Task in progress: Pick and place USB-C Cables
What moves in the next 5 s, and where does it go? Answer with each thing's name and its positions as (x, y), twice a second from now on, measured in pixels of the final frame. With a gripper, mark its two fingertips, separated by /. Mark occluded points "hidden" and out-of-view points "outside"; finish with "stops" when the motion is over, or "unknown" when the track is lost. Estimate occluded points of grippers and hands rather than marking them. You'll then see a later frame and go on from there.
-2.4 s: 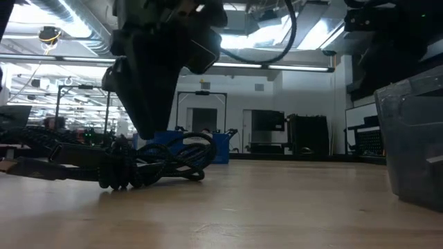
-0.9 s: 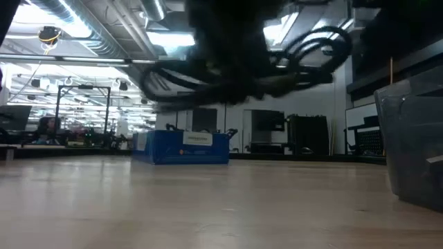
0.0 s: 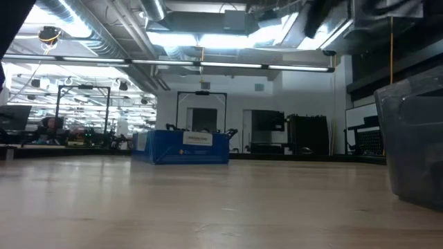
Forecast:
robot's left gripper: outside outside outside outside outside outside (197, 46)/(196, 36) (131, 8)/outside (111, 35)/(105, 21) (120, 81)/(116, 71) (122, 90)/(119, 83)
robot's right gripper: outside outside outside outside outside outside outside outside outside/(366, 7) (385, 45)/(371, 58) (385, 49)/(370, 61)

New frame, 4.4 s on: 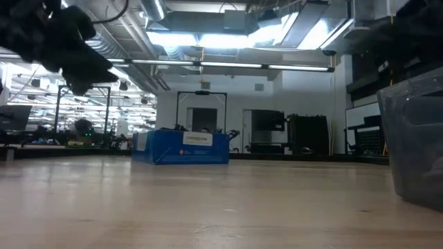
robot's left gripper: (117, 77)/(112, 66) (122, 90)/(119, 83) (122, 90)/(119, 83) (122, 90)/(119, 83) (122, 90)/(119, 83) (122, 90)/(119, 83) (122, 90)/(119, 83) (122, 90)/(119, 83) (106, 74)/(94, 68) (110, 61)/(100, 55) (111, 62)/(102, 56)
robot's right gripper: (386, 31)/(371, 45) (385, 49)/(370, 61) (385, 50)/(369, 60) (381, 46)/(366, 57) (373, 57)/(360, 66) (374, 52)/(361, 62) stops

